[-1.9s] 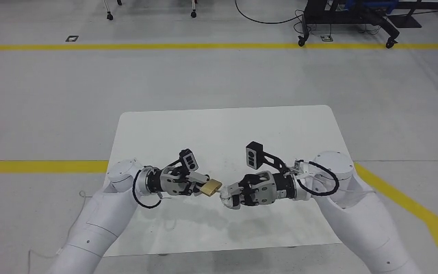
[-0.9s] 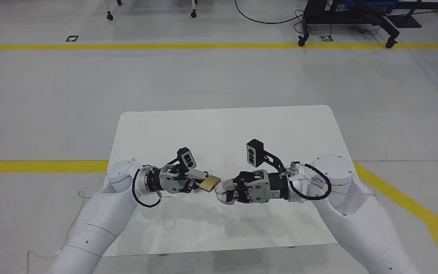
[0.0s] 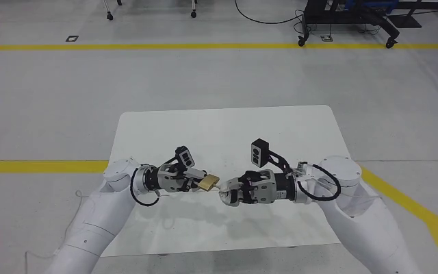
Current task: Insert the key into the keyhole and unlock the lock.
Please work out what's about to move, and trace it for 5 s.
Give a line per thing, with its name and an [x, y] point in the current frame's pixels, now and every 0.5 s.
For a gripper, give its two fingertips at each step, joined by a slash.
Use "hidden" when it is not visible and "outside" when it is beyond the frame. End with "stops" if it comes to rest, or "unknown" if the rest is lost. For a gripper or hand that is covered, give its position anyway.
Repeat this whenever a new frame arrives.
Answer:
brass padlock: [207, 182] [206, 182] [207, 180] [207, 178] [205, 175] [200, 161] [203, 160] [201, 158] [199, 159] [194, 160] [194, 162]
small silver key: [220, 188] [219, 188] [217, 185] [216, 183] [214, 178] [211, 163] [214, 161] [212, 159] [210, 159] [206, 161] [206, 164]
robot's left gripper: [207, 176]/[207, 176] [207, 177]/[206, 176] [206, 176]/[206, 175] [207, 174]/[207, 173] [205, 171]/[205, 171] [197, 154]/[197, 154] [202, 155]/[201, 155] [199, 155]/[199, 155] [198, 155]/[198, 155] [186, 150]/[186, 150] [191, 157]/[191, 157]
robot's right gripper: [218, 185]/[219, 192] [218, 190]/[218, 191] [213, 187]/[213, 188] [213, 183]/[213, 184] [215, 163]/[218, 193] [246, 148]/[230, 171] [226, 149]/[226, 149] [216, 152]/[216, 152] [211, 157]/[211, 158] [218, 155]/[212, 167] [211, 157]/[210, 172]

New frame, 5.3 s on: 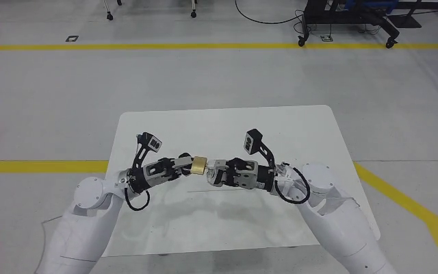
brass padlock: [197, 165] [192, 161] [188, 159] [190, 162] [193, 165] [192, 163] [190, 164] [187, 164] [185, 166] [193, 172] [200, 174]
small silver key: [208, 167] [202, 162] [199, 159] [202, 163] [205, 167] [204, 165] [201, 166] [199, 167] [197, 168] [201, 176] [206, 175]
robot's left gripper: [194, 159]/[193, 159] [193, 160]/[193, 160] [184, 154]/[183, 154] [184, 157]/[184, 157] [188, 159]/[188, 159] [188, 157]/[188, 157] [188, 157]/[188, 157] [188, 161]/[188, 162] [178, 159]/[178, 159] [190, 170]/[191, 170] [199, 164]/[208, 168]
robot's right gripper: [208, 161]/[207, 173] [204, 170]/[204, 171] [213, 151]/[207, 184] [225, 144]/[222, 187] [211, 158]/[212, 171] [205, 160]/[206, 167] [202, 167]/[202, 167] [206, 163]/[206, 164] [214, 157]/[214, 159] [227, 129]/[219, 180] [228, 128]/[220, 181]

